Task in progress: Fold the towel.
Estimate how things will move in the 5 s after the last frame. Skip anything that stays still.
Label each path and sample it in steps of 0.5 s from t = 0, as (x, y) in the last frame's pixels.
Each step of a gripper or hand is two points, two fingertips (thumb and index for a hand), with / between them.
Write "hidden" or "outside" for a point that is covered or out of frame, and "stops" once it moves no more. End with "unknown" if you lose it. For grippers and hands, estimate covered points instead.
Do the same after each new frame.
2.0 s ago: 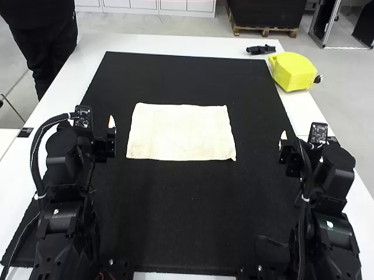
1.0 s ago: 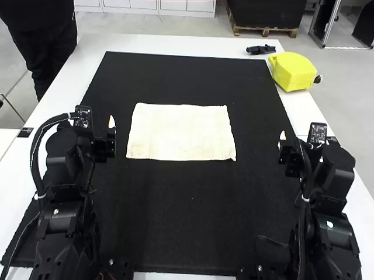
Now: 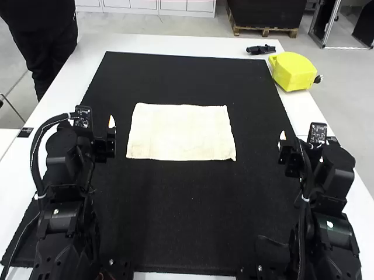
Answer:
robot's left gripper: (79, 117)/(111, 119) (79, 117)/(111, 119) (80, 117)/(111, 119) (82, 117)/(113, 119) (83, 117)/(114, 120) (83, 117)/(114, 120) (82, 115)/(114, 118) (76, 110)/(109, 113) (77, 106)/(110, 111) (74, 98)/(108, 103) (66, 70)/(103, 76)
robot's right gripper: (285, 132)/(316, 133) (285, 132)/(316, 133) (285, 132)/(316, 133) (285, 132)/(316, 133) (284, 133)/(315, 133) (284, 133)/(315, 133) (282, 133)/(313, 132) (285, 133)/(317, 131) (291, 122)/(324, 119) (300, 121)/(335, 119) (319, 105)/(359, 105)

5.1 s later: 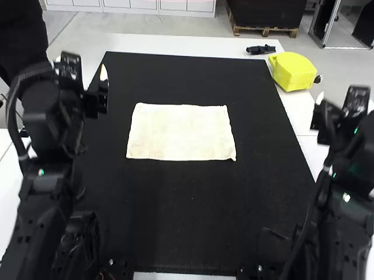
robot's left gripper: (65, 63)/(103, 69) (76, 41)/(110, 50) (104, 37)/(134, 48) (123, 64)/(149, 73) (118, 74)/(142, 75) (126, 89)/(147, 89) (132, 97)/(152, 98) (132, 101)/(152, 101) (132, 104)/(152, 104) (125, 108)/(145, 106) (123, 115)/(143, 113)
robot's right gripper: (324, 95)/(365, 95) (327, 66)/(365, 62) (256, 60)/(283, 51) (240, 86)/(264, 76) (240, 85)/(263, 78) (236, 92)/(256, 86) (229, 100)/(247, 92) (215, 106)/(233, 101) (217, 112)/(234, 109) stops

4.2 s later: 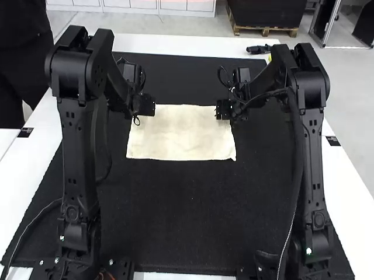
robot's left gripper: (132, 103)/(152, 103) (122, 115)/(142, 113) (124, 114)/(144, 112) (128, 114)/(146, 113) (132, 114)/(144, 113) (137, 113)/(141, 113) (139, 113)/(139, 113) (139, 113)/(139, 113) (138, 110)/(138, 110) (133, 108)/(133, 108) (132, 114)/(132, 114)
robot's right gripper: (217, 112)/(234, 110) (218, 113)/(235, 109) (219, 113)/(236, 109) (219, 113)/(236, 108) (219, 113)/(234, 108) (227, 110)/(227, 110) (227, 110)/(227, 110) (228, 110)/(228, 110) (230, 102)/(230, 102) (232, 102)/(232, 102) (233, 106)/(233, 106)

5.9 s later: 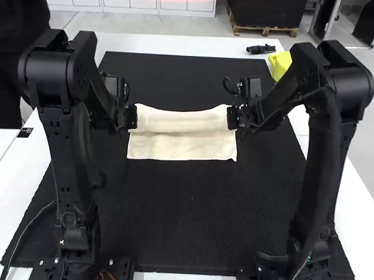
cream towel: (182, 134) (182, 134) (182, 135) (182, 136) (182, 138) (182, 138) (182, 139) (182, 142) (182, 144) (183, 148) (183, 151)
robot's left gripper: (130, 117)/(130, 117) (129, 119)/(129, 119) (127, 120)/(127, 120) (127, 121)/(127, 121) (126, 122)/(126, 122) (126, 128)/(126, 128) (125, 126)/(125, 126) (125, 128)/(125, 128) (125, 137)/(125, 137) (125, 145)/(125, 145) (110, 141)/(130, 140)
robot's right gripper: (234, 110)/(234, 110) (236, 116)/(236, 116) (236, 117)/(236, 117) (237, 117)/(237, 117) (237, 122)/(237, 122) (238, 126)/(238, 126) (239, 123)/(239, 123) (239, 128)/(239, 128) (239, 131)/(239, 131) (239, 145)/(239, 145) (232, 147)/(252, 138)

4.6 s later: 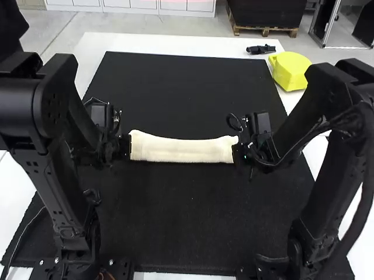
cream towel: (183, 149) (183, 151) (183, 151) (183, 151) (183, 151) (183, 151) (183, 151) (184, 151) (188, 150) (196, 147) (204, 144)
human hand: outside outside outside outside outside (0, 15)/(1, 21) (0, 34)/(1, 44) (0, 49)/(3, 56) (1, 52)/(6, 57) outside outside
robot's left gripper: (125, 144)/(125, 144) (109, 140)/(130, 139) (101, 133)/(124, 131) (98, 130)/(122, 129) (98, 131)/(122, 129) (98, 131)/(122, 129) (97, 125)/(121, 124) stops
robot's right gripper: (239, 146)/(239, 146) (232, 143)/(252, 134) (234, 136)/(254, 127) (224, 133)/(243, 128) (229, 131)/(248, 130) (226, 135)/(244, 135) (225, 142)/(243, 143) (230, 142)/(241, 142) (236, 141)/(236, 141) (240, 135)/(240, 135) (251, 128)/(251, 128)

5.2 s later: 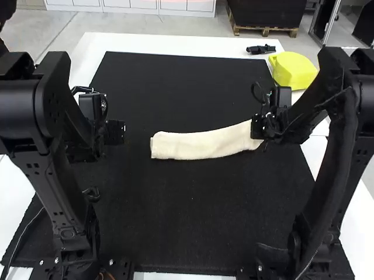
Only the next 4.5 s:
cream towel: (208, 142) (205, 142) (202, 141) (199, 139) (196, 136) (199, 136) (195, 135) (188, 135) (185, 137) (182, 139)
robot's right gripper: (256, 122)/(256, 122) (249, 118)/(249, 118) (234, 111)/(234, 111) (210, 105)/(210, 105) (202, 108)/(202, 108) (217, 103)/(217, 103) (200, 103)/(200, 103) (182, 106)/(182, 106) (174, 119)/(174, 119) (167, 120)/(167, 120)

